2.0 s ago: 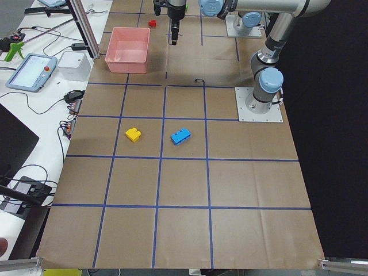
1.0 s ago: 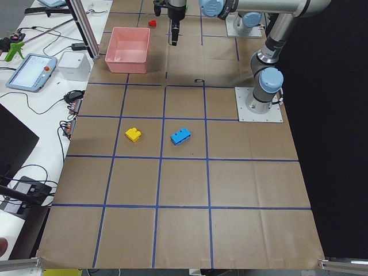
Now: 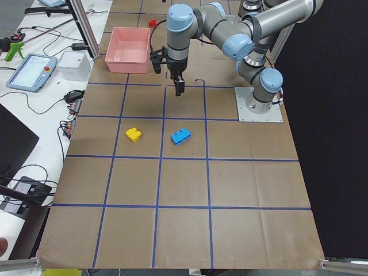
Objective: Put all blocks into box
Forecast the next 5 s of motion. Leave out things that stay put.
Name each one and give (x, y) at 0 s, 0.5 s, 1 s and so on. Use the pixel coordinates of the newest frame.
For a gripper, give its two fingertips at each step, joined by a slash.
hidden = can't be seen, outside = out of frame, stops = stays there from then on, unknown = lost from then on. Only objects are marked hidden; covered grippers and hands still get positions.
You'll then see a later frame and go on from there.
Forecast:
blue block: (181, 136) (181, 136) (181, 136) (181, 136) (181, 136) (181, 136) (181, 137) (180, 136) (177, 133) (167, 117) (155, 100)
green block: hidden (183, 8) (183, 8) (183, 8) (183, 8) (183, 8) (183, 8) hidden hidden hidden (144, 9)
robot's left gripper: (182, 102)/(175, 86) (189, 109)/(177, 96) (183, 123)/(170, 111) (184, 134)/(172, 123) (183, 141)/(172, 130) (184, 143)/(173, 133) (183, 144)/(173, 135) (181, 143)/(174, 136) (179, 142)/(172, 135) (169, 129)/(162, 120) (154, 108)/(150, 99)
robot's right gripper: (165, 2)/outside outside outside (180, 3)/outside (182, 8)/(183, 3) (183, 10)/(183, 5) (184, 11)/(185, 7) (185, 9)/(185, 6) outside outside (145, 15)/(140, 11)

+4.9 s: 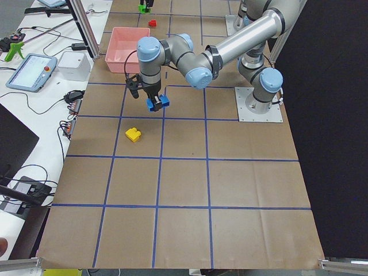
blue block: (158, 103) (142, 84) (129, 67) (125, 60) (124, 61) (123, 61) (123, 61) (123, 61) hidden hidden (123, 61)
green block: (144, 9) hidden hidden hidden hidden hidden (132, 43) (132, 43) hidden hidden (132, 43)
robot's left gripper: (156, 111)/(151, 102) (139, 88)/(137, 79) (124, 72)/(125, 64) (120, 59)/(122, 52) (127, 51)/(128, 44) (124, 53)/(125, 46) (123, 46)/(124, 36) (127, 59)/(127, 47) (132, 93)/(132, 79) (124, 116)/(134, 103) (122, 128)/(135, 116)
robot's right gripper: (147, 13)/(143, 8) (135, 24)/(130, 19) (131, 23)/(124, 17) (131, 15)/(123, 8) (146, 4)/outside (155, 9)/(152, 1) (154, 15)/(151, 7) (155, 22)/(152, 15) (155, 25)/(152, 18) (154, 26)/(152, 20) (154, 25)/(153, 22)

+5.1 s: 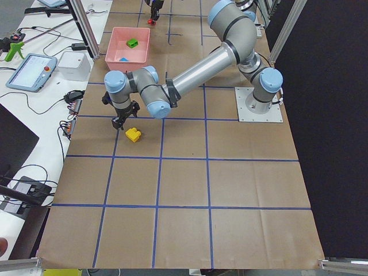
yellow block: (133, 135) (133, 135) (133, 135) (131, 134) (129, 133) (126, 120) (129, 87) (128, 67) (127, 50) (133, 52) (140, 58)
red block: (152, 22) (144, 20) (137, 19) (134, 31) (130, 43) (129, 48) (129, 48) hidden hidden hidden (129, 48)
robot's left gripper: (123, 129)/(135, 117) (127, 137)/(138, 125) (130, 140)/(140, 129) (131, 139)/(138, 131) (127, 138)/(134, 130) (124, 123)/(131, 114) (129, 92)/(131, 83) (129, 55)/(128, 47) (128, 51)/(126, 44) (128, 53)/(126, 43) (133, 45)/(130, 34)
robot's right gripper: (153, 24)/(152, 22) (148, 12)/(147, 9) (139, 20)/(138, 17) (129, 34)/(127, 30) (138, 36)/(135, 29) (153, 17)/(150, 9) outside (180, 0)/outside outside stops

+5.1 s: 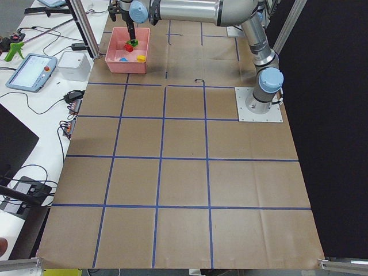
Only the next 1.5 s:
robot's left gripper: (134, 44)/(132, 34) (149, 51)/(148, 40) (165, 45)/(164, 34) (168, 44)/(168, 32)

